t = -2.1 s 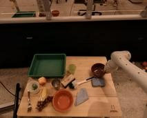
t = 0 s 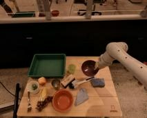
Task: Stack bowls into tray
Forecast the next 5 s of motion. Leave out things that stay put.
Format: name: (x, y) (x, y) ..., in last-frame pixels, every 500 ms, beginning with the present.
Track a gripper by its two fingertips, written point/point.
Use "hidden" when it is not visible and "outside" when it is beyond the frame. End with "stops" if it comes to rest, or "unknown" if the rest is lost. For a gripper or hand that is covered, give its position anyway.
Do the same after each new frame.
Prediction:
dark purple bowl: (90, 68) (87, 67) (82, 66) (80, 70) (76, 74) (72, 78) (69, 84) (66, 87) (65, 89) (64, 91) (63, 94)
robot's right gripper: (98, 70)/(97, 70) (94, 69)/(94, 69) (90, 68)/(89, 68) (89, 70)/(88, 71) (85, 74)/(84, 74) (80, 78)/(79, 78) (76, 83)/(76, 83) (73, 88)/(73, 88) (72, 89)/(72, 90) (73, 91)/(68, 92) (75, 90)/(64, 95)

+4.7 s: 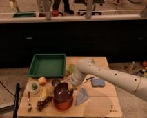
dark purple bowl: (63, 92) (63, 95) (64, 99) (64, 99) (64, 99) (64, 99) (64, 99) (61, 98) (62, 96) (65, 94) (65, 91)
orange bowl: (63, 101) (63, 101) (63, 100) (63, 100) (63, 100) (63, 100) (63, 100) (61, 99) (62, 97) (64, 95) (65, 92)
robot's right gripper: (74, 91)/(67, 94) (76, 90)/(63, 95) (76, 90)/(63, 95) (78, 89)/(64, 94) (80, 93)/(65, 93) (77, 98)/(61, 98) (75, 100)/(59, 99) (71, 105)/(63, 104) (69, 103)/(68, 103) (72, 98)/(72, 98) (74, 94)/(73, 94)

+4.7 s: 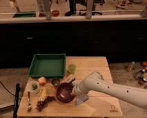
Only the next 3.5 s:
dark purple bowl: (65, 93) (65, 90) (64, 88) (64, 86) (63, 84) (63, 82) (62, 80) (62, 78)
orange bowl: (65, 94) (65, 92) (64, 90) (64, 88) (63, 86) (63, 84) (62, 82) (62, 80)
robot's right gripper: (73, 97)/(72, 97) (75, 94)/(74, 94) (77, 94)/(76, 94) (78, 95)/(77, 95) (77, 91)/(75, 90) (78, 89)/(71, 88) (72, 83)/(72, 83) (70, 81)/(69, 81)

